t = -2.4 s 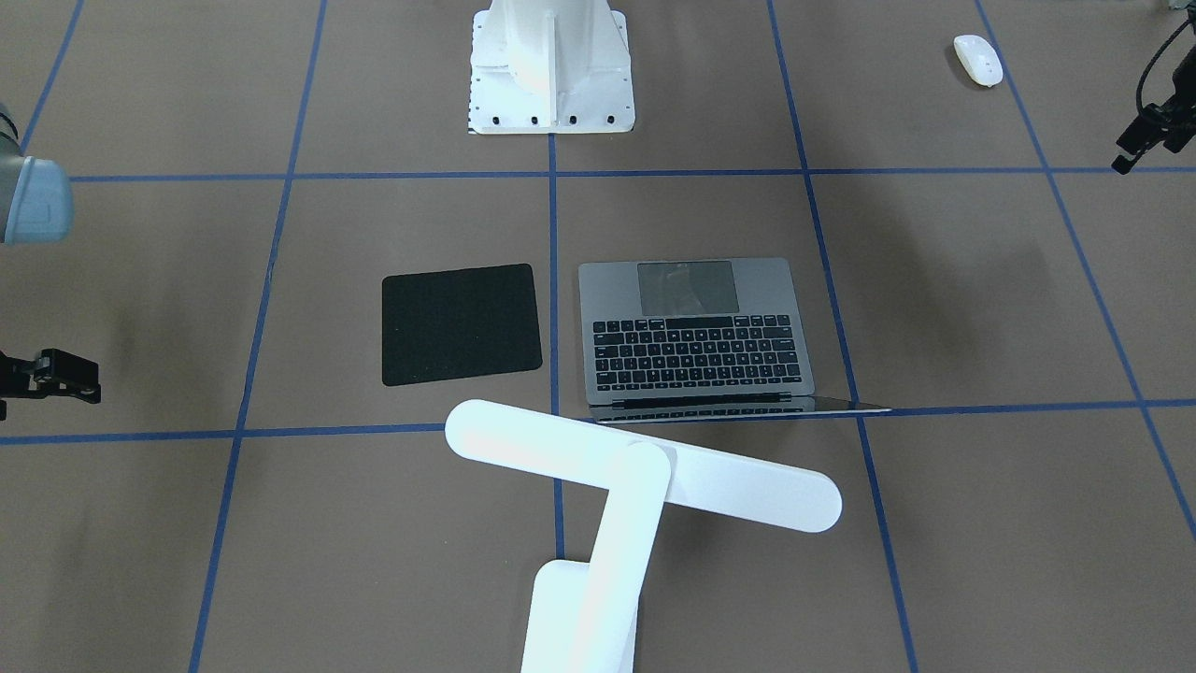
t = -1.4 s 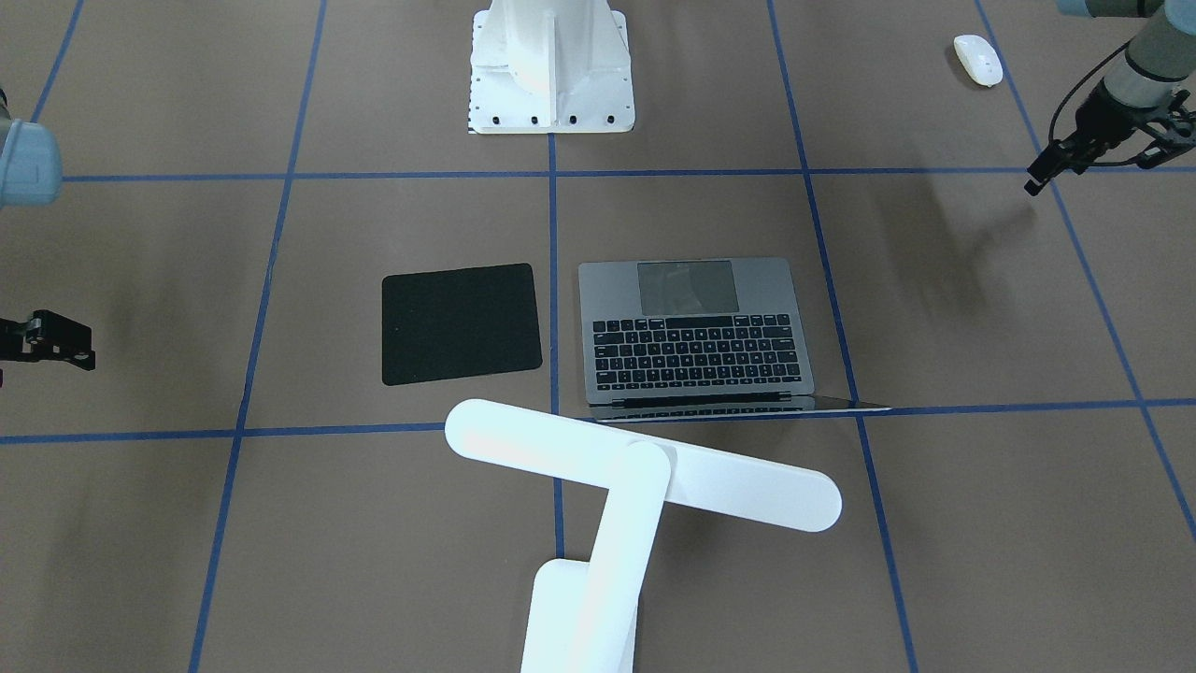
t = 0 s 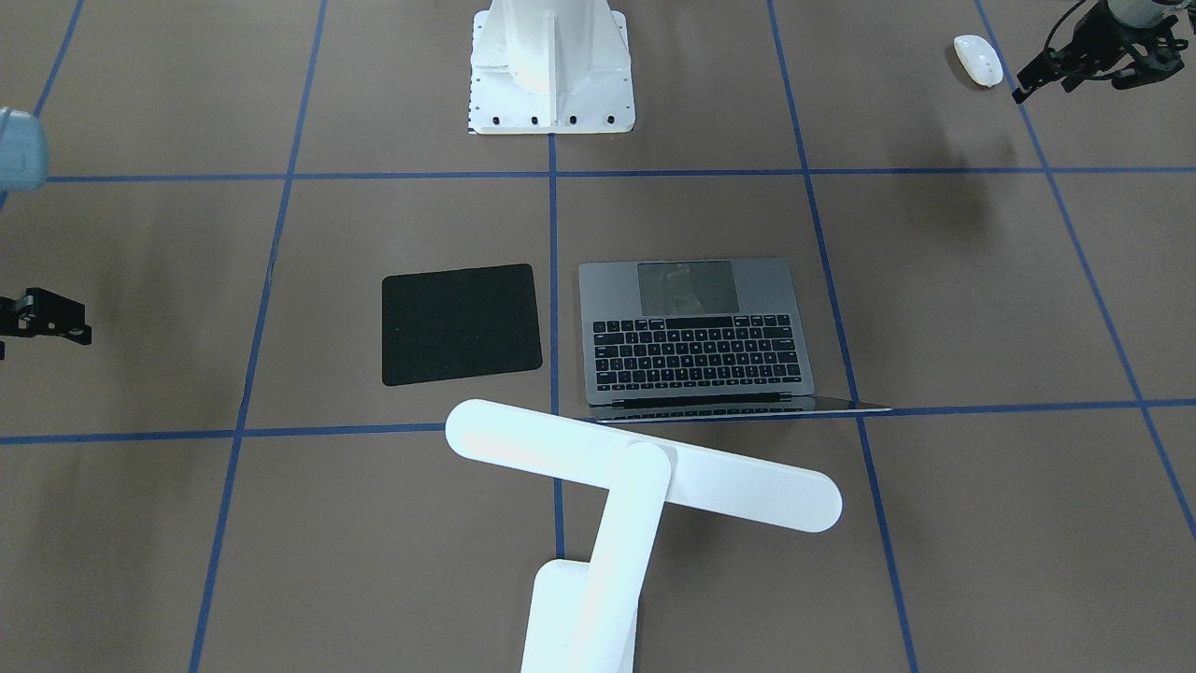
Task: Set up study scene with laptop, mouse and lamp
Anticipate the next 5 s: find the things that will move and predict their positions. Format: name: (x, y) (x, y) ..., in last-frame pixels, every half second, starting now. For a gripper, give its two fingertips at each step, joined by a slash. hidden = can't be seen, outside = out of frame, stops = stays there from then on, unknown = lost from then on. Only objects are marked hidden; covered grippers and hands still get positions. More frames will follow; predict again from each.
white computer mouse: (977, 60) (977, 60) (977, 60) (977, 60) (977, 60) (977, 60) (977, 60) (977, 60) (977, 60) (969, 55) (941, 39)
robot's left gripper: (1062, 89)/(1015, 99) (1040, 77)/(992, 84) (1023, 64)/(974, 68) (1005, 56)/(956, 60) (1006, 58)/(957, 62) (1010, 58)/(960, 62) (1010, 57)/(960, 60) (1004, 59)/(955, 62) (995, 57)/(951, 60) (989, 56)/(957, 59) (973, 50)/(942, 52)

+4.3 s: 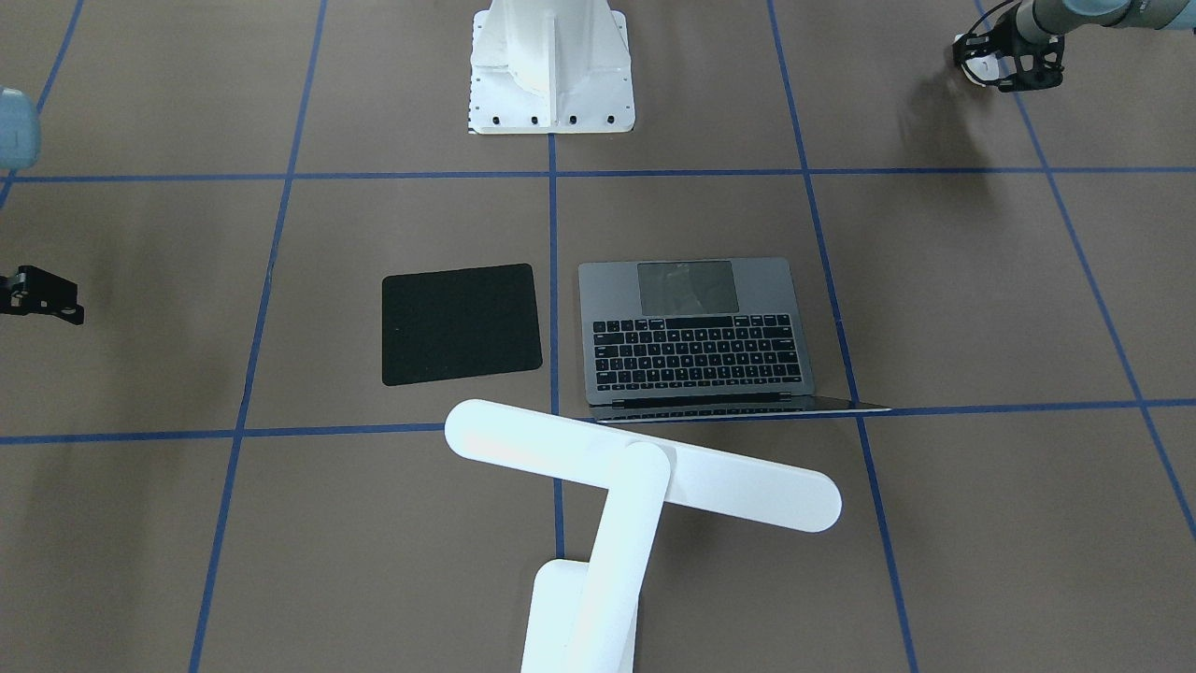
white computer mouse: (977, 60) (950, 44) (922, 28) (876, 26) (808, 41) (714, 81) (630, 129) (566, 197) (520, 248) (504, 270) (487, 292)
robot's left gripper: (989, 57)/(957, 59) (981, 52)/(950, 55) (939, 34)/(910, 36) (892, 13)/(865, 15) (818, 36)/(789, 42) (727, 72)/(695, 82) (636, 117)/(599, 130) (570, 187)/(531, 200) (520, 260)/(478, 269) (507, 289)/(464, 295) (504, 298)/(462, 302)
robot's right gripper: (79, 317)/outside (78, 315)/outside (79, 316)/(0, 330) (80, 316)/(1, 330) (79, 318)/(1, 332) (77, 322)/outside (48, 318)/outside (27, 318)/outside stops

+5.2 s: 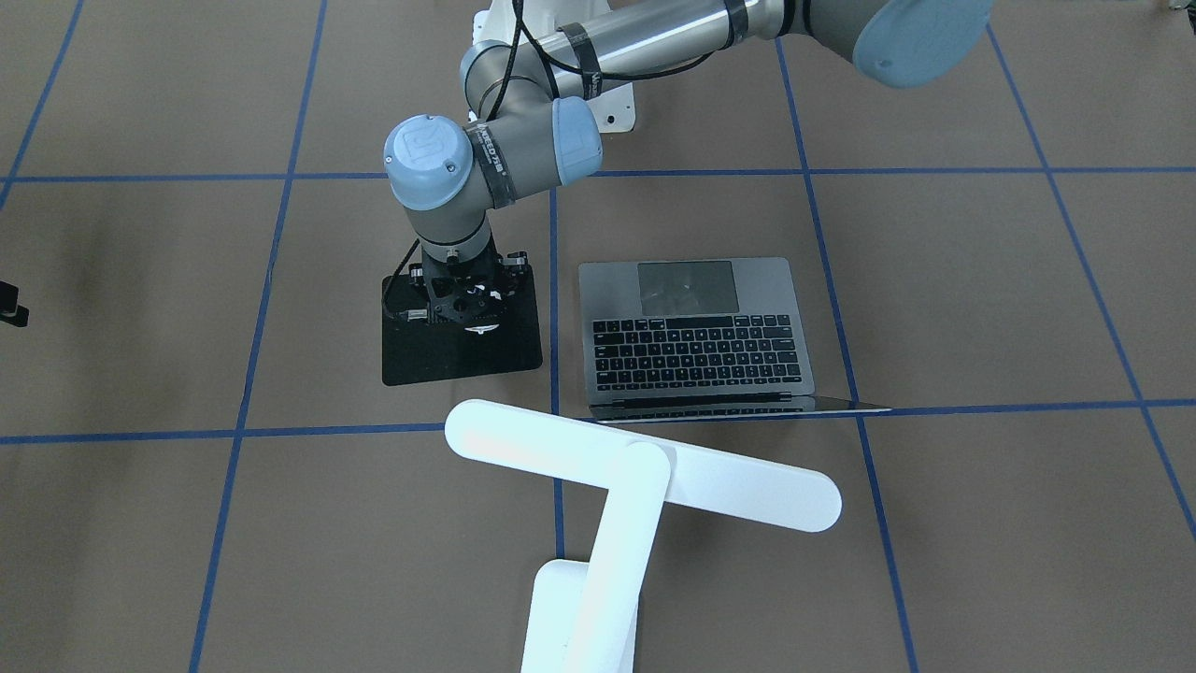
white computer mouse: (482, 299) (484, 309) (485, 315) stops
robot's left gripper: (503, 300)/(462, 305) (505, 309)/(462, 313) (507, 303)/(443, 310) (539, 290)/(471, 297) (726, 242)/(658, 243) (987, 275)/(911, 279) outside/(1182, 315) outside outside outside outside
robot's right gripper: (23, 319)/outside (23, 317)/outside (22, 318)/outside outside outside outside outside outside outside outside outside

